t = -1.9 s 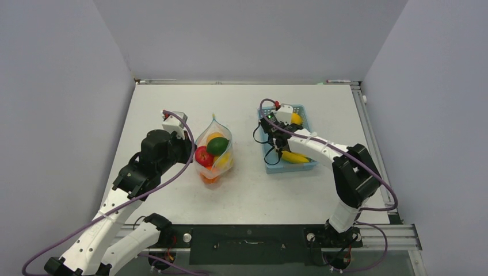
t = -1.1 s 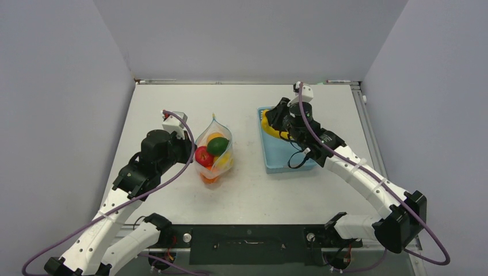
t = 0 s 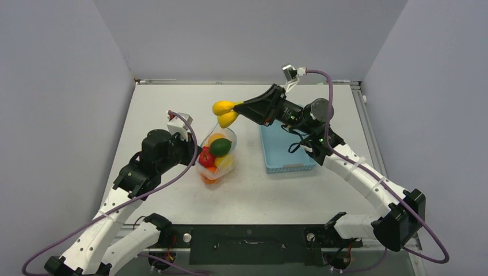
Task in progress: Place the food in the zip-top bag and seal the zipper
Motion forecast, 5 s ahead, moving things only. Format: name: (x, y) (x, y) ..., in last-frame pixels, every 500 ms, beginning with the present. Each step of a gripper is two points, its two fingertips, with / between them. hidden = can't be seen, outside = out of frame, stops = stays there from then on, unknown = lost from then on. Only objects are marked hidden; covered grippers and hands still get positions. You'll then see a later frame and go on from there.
clear zip-top bag: (216, 152) (217, 155) (217, 158) stops
yellow banana bunch: (226, 113) (223, 131) (219, 149) (215, 167) (216, 167) (217, 168) (217, 169) (215, 169) stops
green avocado: (220, 146) hidden hidden hidden hidden (224, 156) (224, 156) (226, 158) hidden hidden hidden
round orange fruit: (217, 140) (220, 143) (222, 145) (224, 147) (225, 148) (225, 149) (224, 149) (223, 148) (221, 149) (220, 149) hidden
right gripper: (233, 107)/(234, 110) (228, 123)/(229, 126) (222, 140)/(224, 143) (217, 157)/(219, 160) (218, 158)/(219, 161) (218, 158)/(219, 161) (218, 156)/(219, 159) (219, 150)/(221, 154) (212, 158)/(214, 162) (211, 164)/(214, 169) (209, 162)/(212, 167)

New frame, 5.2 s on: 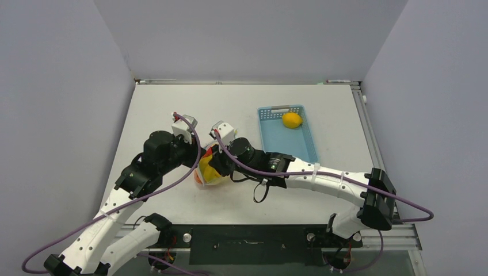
right gripper: (209, 161)/(212, 166) (213, 158)/(217, 165) (217, 156)/(224, 164) (223, 154)/(232, 160) (234, 150)/(248, 151) (253, 138)/(280, 131) (272, 123)/(299, 112) (283, 111)/(294, 105) (281, 106)/(294, 101) stops

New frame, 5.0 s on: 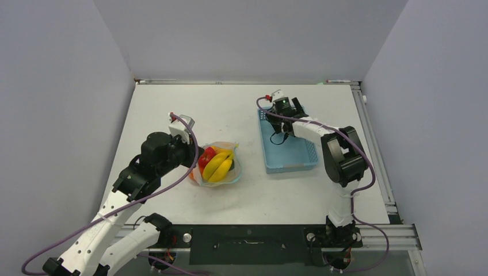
yellow lemon: hidden hidden hidden hidden hidden (259, 123) (238, 143) (221, 163) (213, 171) (209, 175) (209, 176)
right gripper: (282, 103)/(295, 98) (282, 103)/(294, 98) (281, 104)/(293, 99) (275, 101)/(288, 96) (267, 119)/(281, 114) (262, 143)/(268, 124) (239, 161)/(246, 137) (216, 175)/(226, 154) (207, 179)/(214, 161) (202, 180)/(211, 162) (208, 175)/(222, 148)

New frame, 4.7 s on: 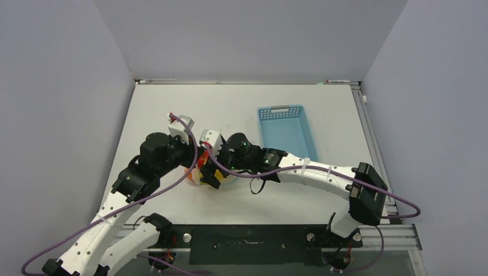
clear zip-top bag: (213, 166) (213, 166) (214, 168) (216, 172) (216, 173) (216, 174) (216, 175) (216, 176) (224, 180) (229, 184) (229, 193)
yellow banana bunch: (214, 168) (215, 167) (217, 169) (218, 172) (218, 174) (218, 176) (217, 176) (216, 175) (222, 178) (226, 188) (226, 198)
yellow lemon: (209, 175) (209, 176) (210, 178) (211, 182) (212, 183) (213, 184) (208, 184) (202, 184) (205, 182) (207, 185) (206, 197)
red pepper: (205, 159) (206, 159) (208, 160) (211, 163) (212, 164) (213, 165) (213, 165) (214, 166) (223, 168) hidden hidden
green avocado: hidden hidden hidden hidden hidden hidden hidden (227, 181) (233, 185) (236, 189) (236, 195)
round orange fruit: hidden (218, 153) (220, 155) (224, 158) (224, 159) (224, 160) hidden hidden (248, 176) (252, 183) (254, 187)
left gripper: (204, 149)/(204, 152) (205, 149)/(205, 152) (207, 151)/(206, 154) (209, 154)/(209, 157) (211, 156)/(210, 159) (212, 157)/(211, 160) (212, 157)/(211, 160) (212, 158)/(211, 161) (203, 152)/(216, 165) (214, 152)/(226, 175) (222, 154)/(234, 184)
right gripper: (201, 180)/(211, 162) (214, 171)/(231, 135) (227, 173)/(242, 129) (240, 185)/(243, 143) (238, 184)/(239, 149) (233, 181)/(233, 155) (230, 178)/(230, 160) (228, 174)/(228, 165) (227, 169)/(227, 165) (226, 169)/(226, 165) (217, 170)/(217, 165)

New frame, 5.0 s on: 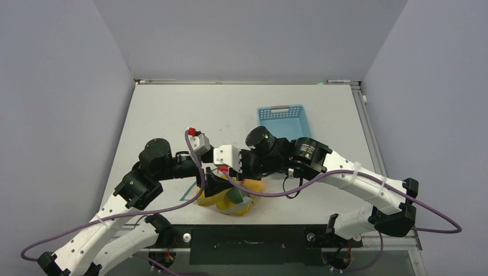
clear zip-top bag: (229, 193) (230, 193) (232, 193) (235, 194) (234, 194) (231, 194) (228, 198) (227, 201) (226, 201) (229, 202) (232, 203)
yellow banana bunch: (226, 198) (228, 197) (229, 197) (231, 198) (231, 200) (228, 199) (225, 204) (223, 206) stops
yellow lemon: (206, 197) (206, 195) (207, 194) (209, 196) (208, 196) (204, 196) (200, 199) (198, 201) (197, 201) (199, 202) (204, 201)
red pepper: hidden (242, 183) (242, 183) (245, 183) (245, 183) (243, 184) (242, 188) (240, 191) (240, 191) stops
round orange fruit: (254, 187) (255, 189) (256, 191) (260, 191) (260, 191) (257, 190) (255, 198) (253, 201) (252, 200) (253, 203) (255, 205)
left gripper: (222, 154)/(234, 184) (224, 160)/(235, 187) (225, 164)/(236, 187) (231, 167)/(238, 189) (234, 170)/(237, 187) (233, 180)/(234, 185) (232, 183)/(232, 186) (230, 186)/(230, 189) (229, 186)/(229, 189) stops
right gripper: (217, 170)/(217, 165) (219, 169)/(219, 165) (221, 169)/(221, 165) (225, 171)/(225, 166) (228, 171)/(228, 166) (235, 176)/(235, 164) (247, 188)/(249, 163) (243, 191)/(244, 166) (235, 189)/(235, 176) (232, 188)/(232, 181) (230, 188)/(231, 184)

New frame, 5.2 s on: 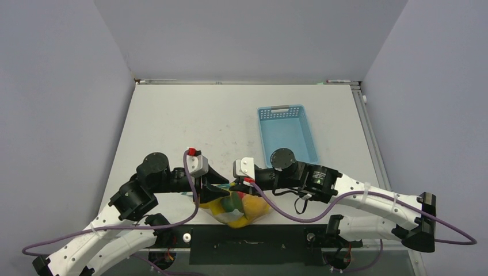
clear zip-top bag: (233, 204) (234, 204) (234, 204) (234, 204) (235, 204) (238, 203) (246, 202) (254, 201) (253, 197) stops
yellow banana bunch: (224, 210) (225, 210) (225, 210) (224, 210) (224, 210) (226, 209) (233, 207) (241, 204) (238, 201) stops
yellow lemon: (206, 201) (207, 201) (207, 201) (207, 201) (208, 200) (211, 199) (221, 194) (226, 191) (222, 190) (218, 189) (217, 187)
red pepper: (241, 196) (241, 197) (241, 197) (240, 197) (241, 197) (243, 197) (251, 196) (258, 194) (256, 190) stops
green avocado: (232, 202) (232, 202) (232, 202) (230, 202) (231, 202) (232, 201) (238, 198) (244, 195) (244, 193) stops
round orange fruit: (255, 206) (256, 206) (256, 206) (255, 206) (256, 206) (257, 207) (261, 208) (267, 205) (269, 200) stops
left gripper: (230, 181)/(230, 194) (230, 178)/(231, 194) (231, 177)/(232, 191) (234, 181)/(234, 189) (235, 183)/(235, 187) (235, 182)/(235, 185) (234, 180)/(234, 183) (234, 178)/(234, 182) (233, 179)/(233, 183) (232, 177)/(232, 186) (231, 172)/(233, 192)
right gripper: (230, 188)/(230, 185) (228, 188)/(229, 185) (227, 188)/(228, 184) (226, 188)/(226, 184) (227, 188)/(228, 184) (230, 188)/(230, 184) (233, 185)/(234, 182) (237, 182)/(237, 179) (238, 179)/(239, 176) stops

